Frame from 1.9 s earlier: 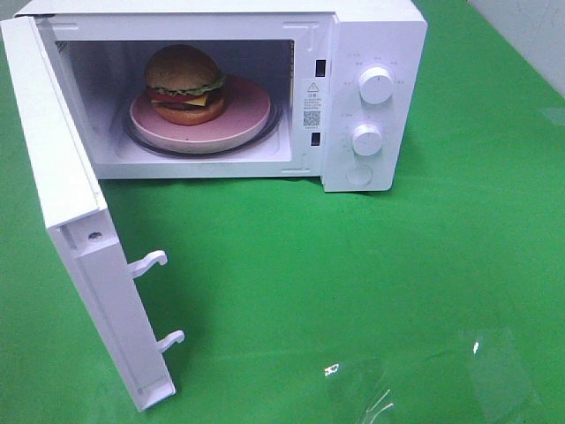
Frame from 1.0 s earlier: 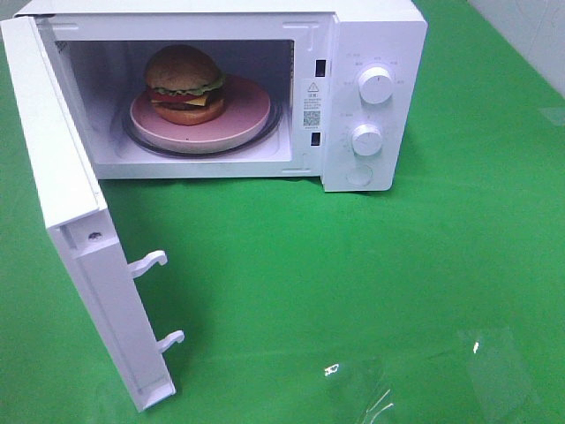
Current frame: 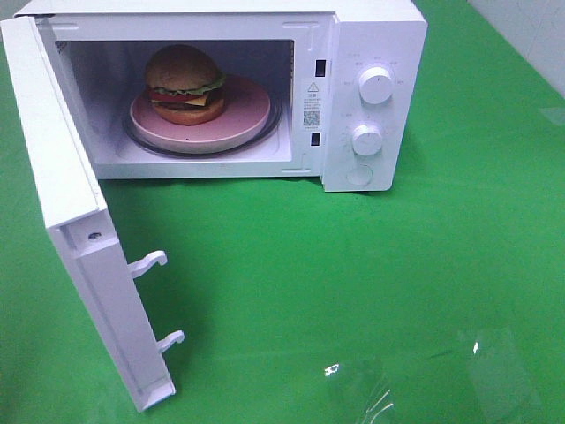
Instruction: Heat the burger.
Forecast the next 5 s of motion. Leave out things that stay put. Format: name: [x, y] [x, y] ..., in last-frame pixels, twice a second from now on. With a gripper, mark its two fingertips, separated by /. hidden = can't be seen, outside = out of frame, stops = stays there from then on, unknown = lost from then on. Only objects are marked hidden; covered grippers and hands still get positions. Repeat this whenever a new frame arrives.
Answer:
white microwave door: [81, 200] [81, 200] [81, 200] [81, 200] [81, 200] [94, 194] [128, 177] [161, 148] [182, 120] [183, 113] [184, 109]
left gripper: outside outside outside outside outside [43, 167]/[46, 177] [106, 162]/[111, 171] [173, 134]/[178, 142] [233, 101]/[240, 107] [260, 79]/[268, 83] [263, 90]/[271, 94]

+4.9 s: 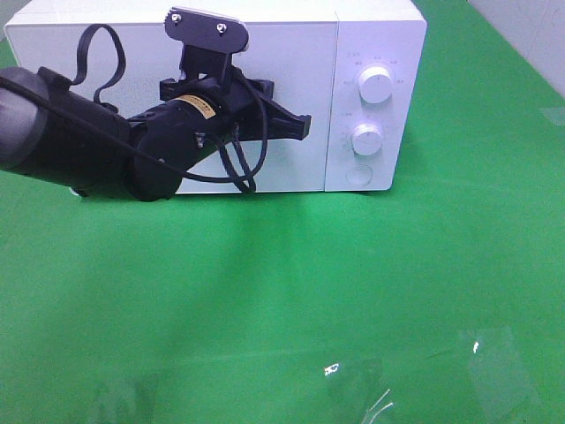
left gripper: [264, 86]/[272, 89] [258, 110]/[266, 114] [289, 204]/[299, 203] [281, 297]/[293, 290] [126, 260]/[139, 249] outside outside outside outside outside outside

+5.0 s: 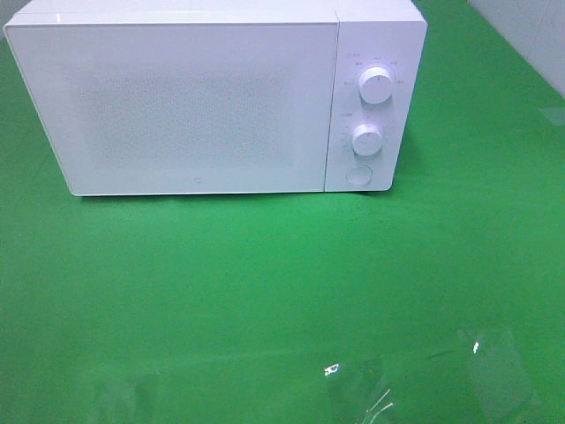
right gripper: outside outside outside outside [494, 100]/[550, 93] [429, 127]/[506, 122] [383, 153]/[464, 153] [364, 162]/[446, 162] [353, 143]/[432, 144] [339, 137]/[415, 139] [332, 136]/[406, 137]

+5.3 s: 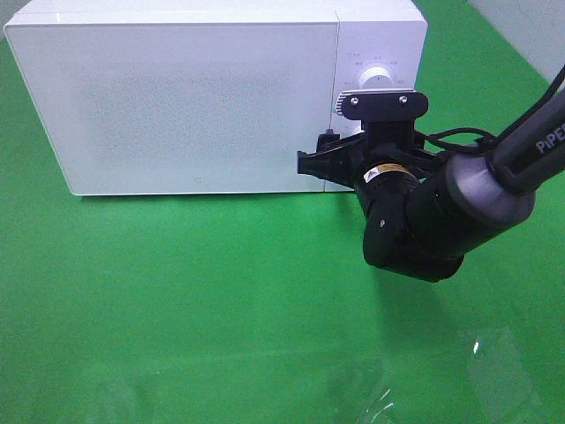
right gripper: [328, 138]/[403, 138] [349, 136]/[382, 142] [352, 132]/[381, 147] [362, 125]/[371, 155] [368, 124]/[364, 156] [368, 124]/[364, 156] [366, 123]/[361, 160] [356, 129]/[354, 168] [336, 145]/[341, 177] [316, 162]/[329, 186] [332, 167]/[355, 159]

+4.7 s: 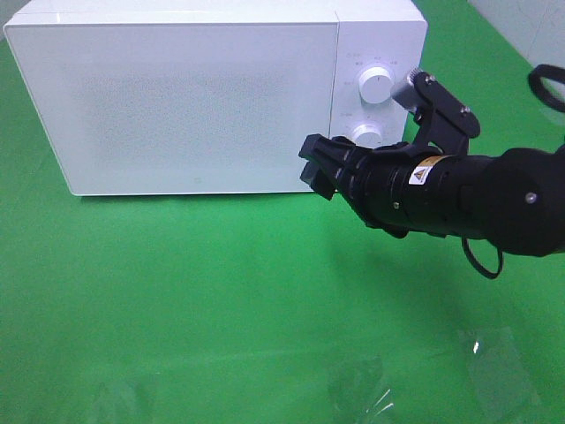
right gripper: [310, 168]/[325, 189] [346, 167]/[374, 140] [403, 203]/[413, 183] [473, 256]/[469, 237] [528, 303]/[518, 278] outside outside outside outside outside outside

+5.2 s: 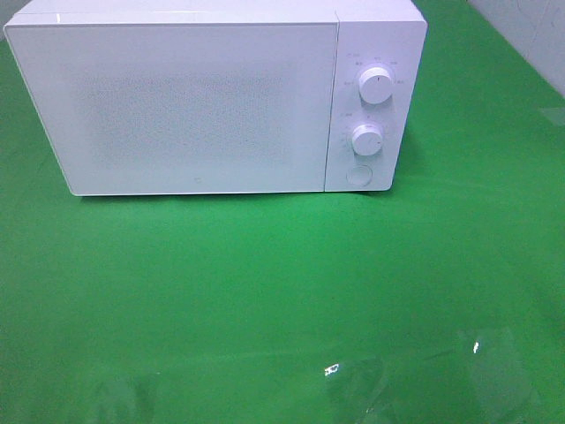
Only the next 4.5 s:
right gripper: outside outside [537, 90]/[543, 81] [484, 125]/[492, 119] [432, 161]/[440, 158] [377, 171]/[385, 169] [370, 174]/[374, 182] [383, 185]/[386, 194] [386, 197]/[387, 206] [374, 201]/[375, 211]

